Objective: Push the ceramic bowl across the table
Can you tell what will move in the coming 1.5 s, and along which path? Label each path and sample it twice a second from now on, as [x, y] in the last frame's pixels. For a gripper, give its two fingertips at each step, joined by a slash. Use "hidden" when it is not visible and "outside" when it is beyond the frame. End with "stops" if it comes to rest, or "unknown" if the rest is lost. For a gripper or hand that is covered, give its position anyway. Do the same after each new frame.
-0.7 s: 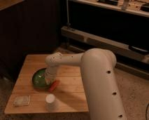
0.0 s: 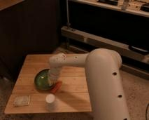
green ceramic bowl: [45, 80] [47, 80] [48, 81] [49, 81]
orange toy carrot: [56, 87] [58, 88] [59, 88] [60, 89]
robot gripper: [50, 85]/[54, 85] [52, 85]/[55, 86] [54, 85]/[57, 86] [55, 85]/[58, 85]

